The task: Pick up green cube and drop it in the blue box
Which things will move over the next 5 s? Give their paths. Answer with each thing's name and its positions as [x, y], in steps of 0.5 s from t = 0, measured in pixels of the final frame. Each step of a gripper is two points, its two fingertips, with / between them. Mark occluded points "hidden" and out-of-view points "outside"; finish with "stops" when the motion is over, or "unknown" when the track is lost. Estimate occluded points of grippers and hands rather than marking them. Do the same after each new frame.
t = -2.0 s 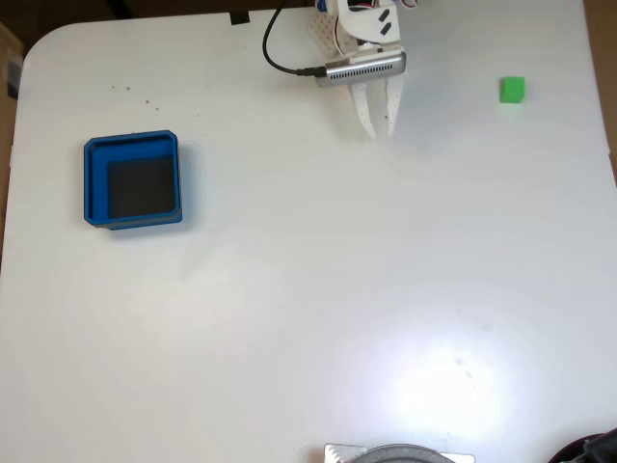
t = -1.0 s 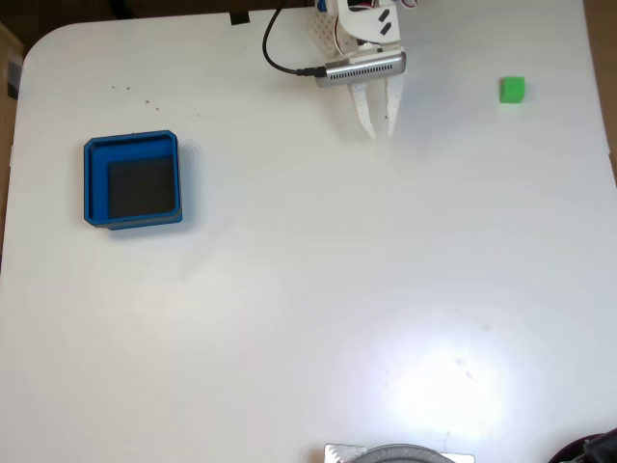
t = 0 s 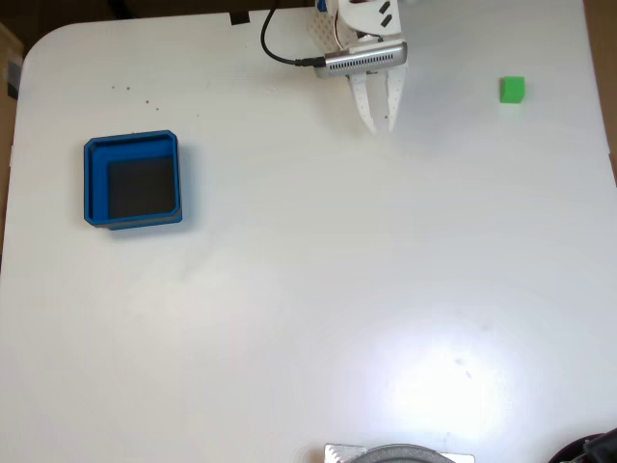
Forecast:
gripper: [387, 131]/[386, 131] [391, 124]/[390, 124] [396, 119]/[395, 119] [404, 117]/[403, 117] [409, 121]/[408, 121] [434, 115]/[433, 115] [467, 103]/[466, 104] [494, 85]/[493, 86] [522, 61]/[521, 62] [501, 59]/[500, 59] [515, 33]/[514, 34]

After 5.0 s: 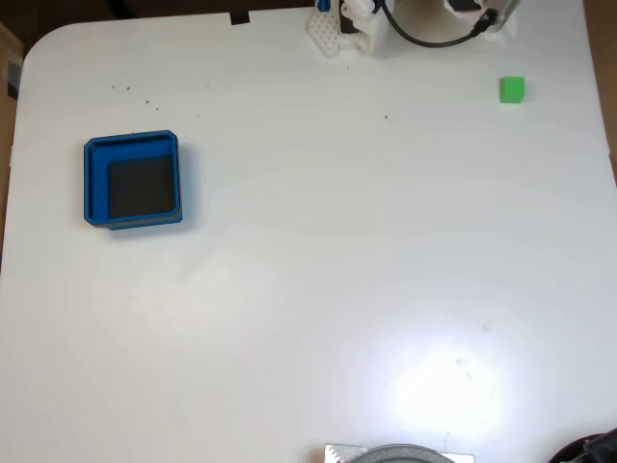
gripper: [515, 33]/[514, 34] [526, 6]/[526, 7] outside [520, 20]/[519, 21] [513, 30]/[512, 37] [506, 41]/[504, 56] [529, 51]/[528, 66] [528, 51]/[528, 67] [521, 57]/[521, 79] [512, 63]/[511, 87] [519, 65]/[519, 88]

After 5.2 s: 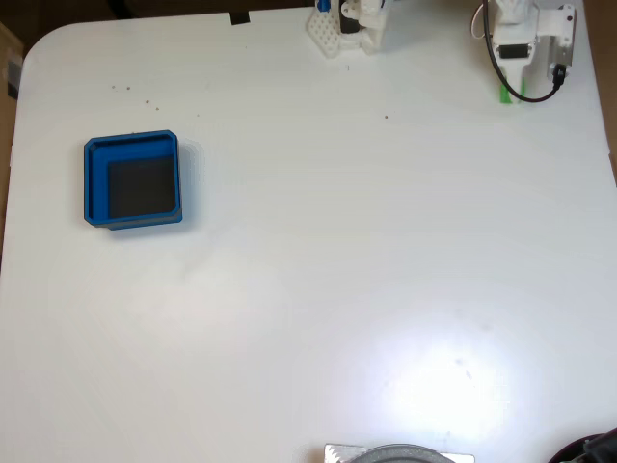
gripper: [521, 69]/[521, 92] [522, 69]/[524, 92] [517, 72]/[519, 94] [509, 76]/[511, 98] [513, 75]/[515, 98] [520, 74]/[522, 97] [520, 74]/[522, 97] [520, 74]/[522, 97] [520, 74]/[522, 95] [520, 74]/[521, 87] [520, 73]/[521, 79]

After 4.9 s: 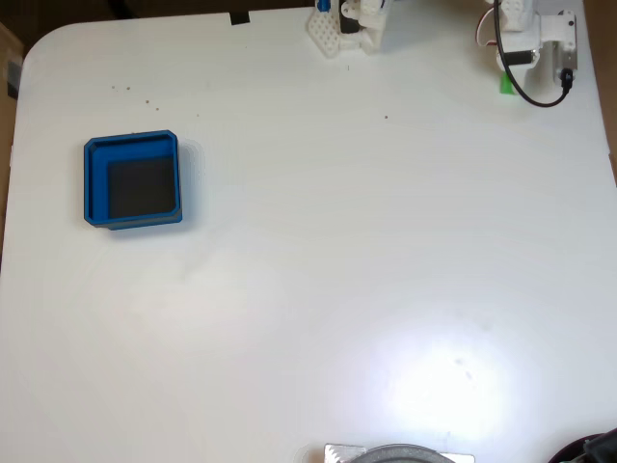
green cube: [512, 81] [512, 81] [531, 74] [545, 84] [539, 126] [456, 169] [337, 192] [241, 173] [190, 148] [169, 138] [143, 142]
gripper: [520, 73]/[521, 80] [520, 73]/[521, 79] [543, 58]/[544, 64] [566, 73]/[565, 79] [556, 122]/[552, 127] [485, 173]/[478, 177] [342, 202]/[333, 202] [247, 184]/[238, 181] [189, 155]/[181, 150] [168, 147]/[161, 142] [146, 155]/[139, 150]

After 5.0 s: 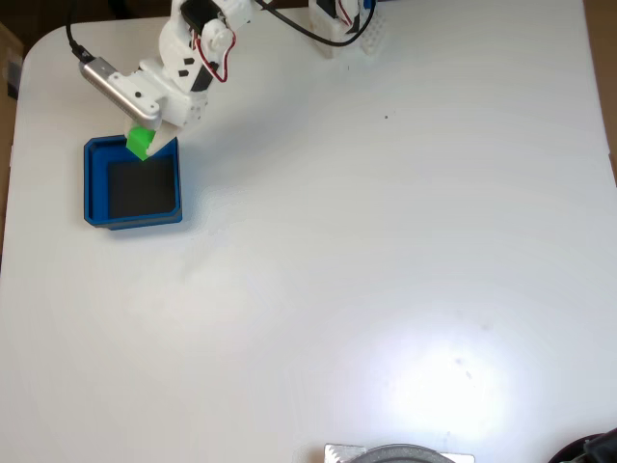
green cube: [141, 143] [125, 158] [124, 162] [125, 165] [133, 176] [146, 195] stops
gripper: [145, 156]/[138, 151] [127, 171]/[120, 166] [129, 181]/[122, 176] [129, 181]/[122, 176] [129, 181]/[121, 175] [129, 181]/[117, 172] [120, 168]/[108, 158] [170, 132]/[156, 122] [239, 110]/[225, 102] [274, 113]/[260, 106] [291, 121]/[276, 115]

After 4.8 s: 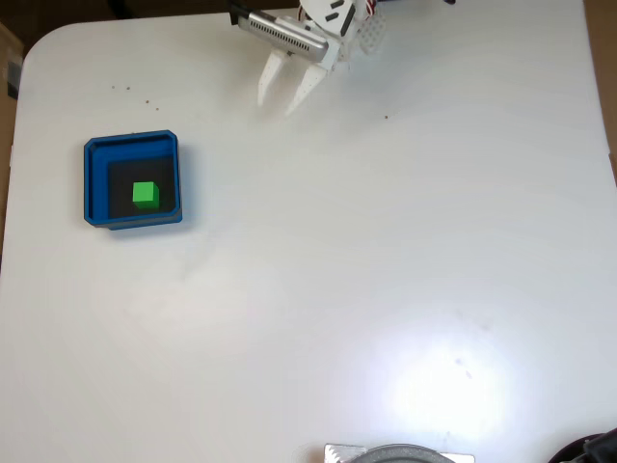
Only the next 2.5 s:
gripper: [280, 116]/[266, 110] [316, 128]/[301, 124] [349, 131]/[333, 130] [398, 125]/[383, 128] [399, 123]/[393, 124] [398, 122]/[397, 123]

